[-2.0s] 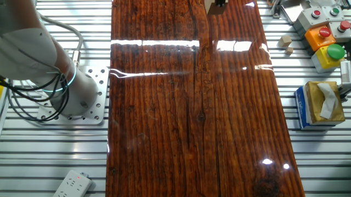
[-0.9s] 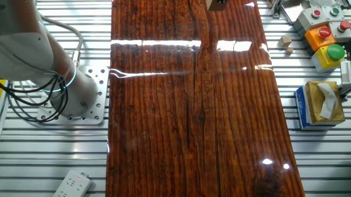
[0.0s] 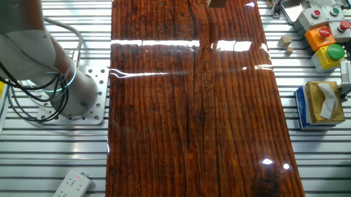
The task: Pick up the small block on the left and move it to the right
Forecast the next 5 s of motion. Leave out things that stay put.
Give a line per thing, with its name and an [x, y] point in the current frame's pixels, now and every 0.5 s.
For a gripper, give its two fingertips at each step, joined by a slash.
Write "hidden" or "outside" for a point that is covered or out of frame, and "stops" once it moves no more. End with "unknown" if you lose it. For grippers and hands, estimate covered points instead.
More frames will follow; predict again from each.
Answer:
wooden block: [217, 0] [214, 0] [211, 0] [210, 0] [210, 1] [210, 1] [209, 2] stops
gripper: outside/[219, 1] outside/[216, 1] outside/[212, 0] outside/[212, 1] outside/[211, 2] outside/[211, 3] outside/[211, 4] stops

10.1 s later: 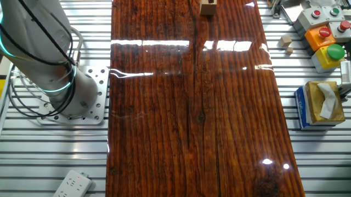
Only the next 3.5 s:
gripper: outside/[212, 2] outside outside outside [225, 3]/[225, 3] [228, 6]/[228, 6] stops

